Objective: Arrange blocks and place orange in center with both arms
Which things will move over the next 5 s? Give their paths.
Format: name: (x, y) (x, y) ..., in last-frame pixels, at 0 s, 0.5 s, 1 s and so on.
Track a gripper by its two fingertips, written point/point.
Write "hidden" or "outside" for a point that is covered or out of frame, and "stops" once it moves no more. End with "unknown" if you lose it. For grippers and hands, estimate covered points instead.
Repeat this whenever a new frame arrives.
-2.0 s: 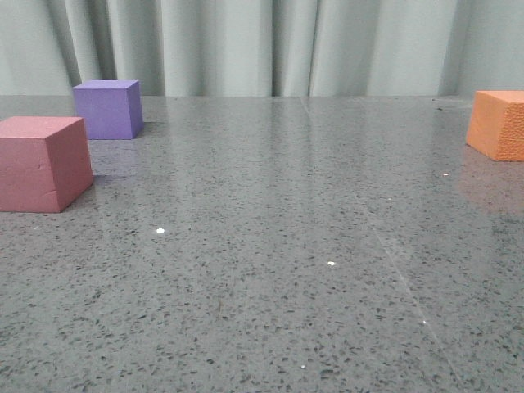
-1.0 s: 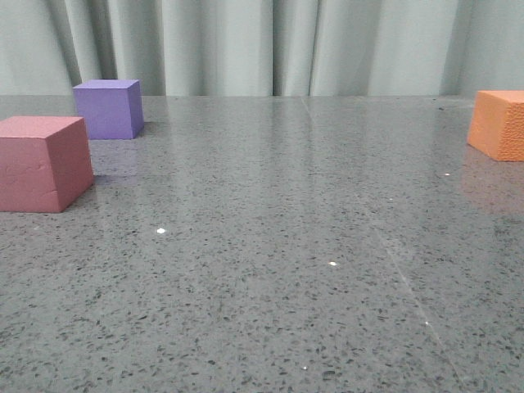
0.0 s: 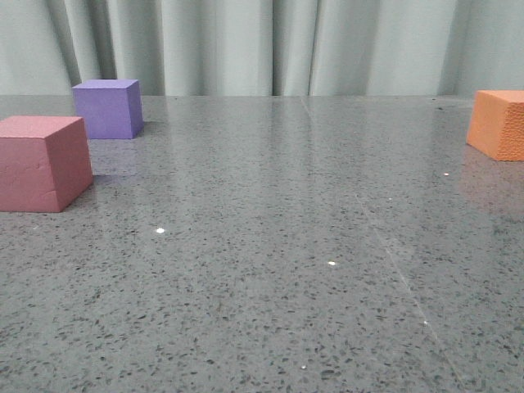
orange foam block: (510, 125) (510, 125) (510, 125) (510, 125) (510, 125) (510, 125) (510, 125) (510, 125) (506, 111) (472, 89) (332, 69)
robot's right gripper: outside outside outside outside (484, 57)/outside (478, 80)/outside (484, 79)/outside (474, 119)/outside (482, 120)/outside (445, 76)/(491, 80) (302, 59)/(349, 68)

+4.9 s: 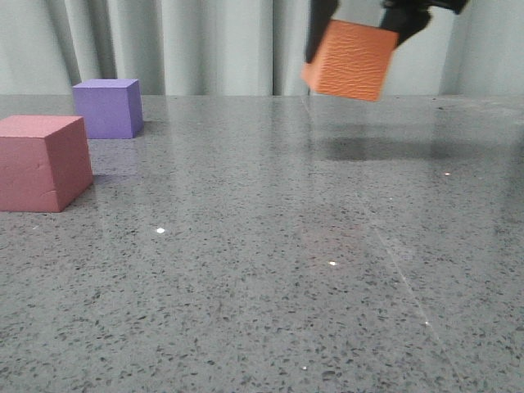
orange foam block: (350, 61) (264, 105) (263, 129) stops
robot's right gripper: (320, 53)/(365, 63) (243, 98)/(288, 103) (242, 123)/(287, 125) (231, 126)/(291, 130) outside outside outside outside outside outside outside

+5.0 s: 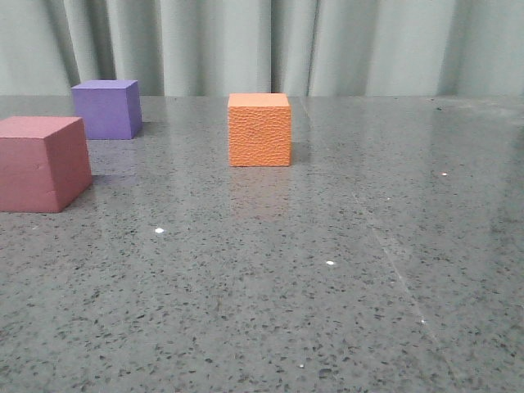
robot's left gripper: outside outside outside outside outside outside outside outside outside outside (230, 30)/(293, 25)

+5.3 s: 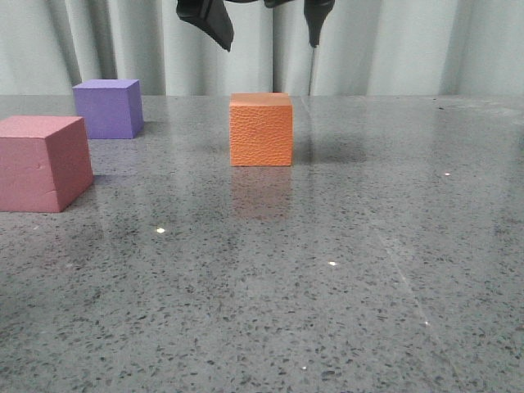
orange foam block: (260, 129) (260, 129) (251, 92) (241, 55) (189, 39) (72, 54) (58, 79) (70, 105) (80, 127) stops
robot's left gripper: (243, 35)/(306, 30) (232, 67)/(293, 60) (234, 117)/(290, 115) (239, 121)/(280, 120) outside (46, 39)/(92, 36) (57, 70)/(100, 68) (69, 113)/(110, 112) (75, 127)/(115, 126) (72, 128)/(113, 128) (66, 126)/(111, 128)

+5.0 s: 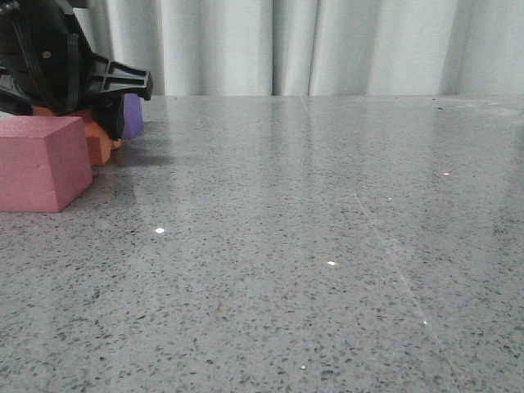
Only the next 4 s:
robot's left gripper: (66, 126)/(111, 128) (56, 87)/(117, 85) outside outside outside outside outside outside outside

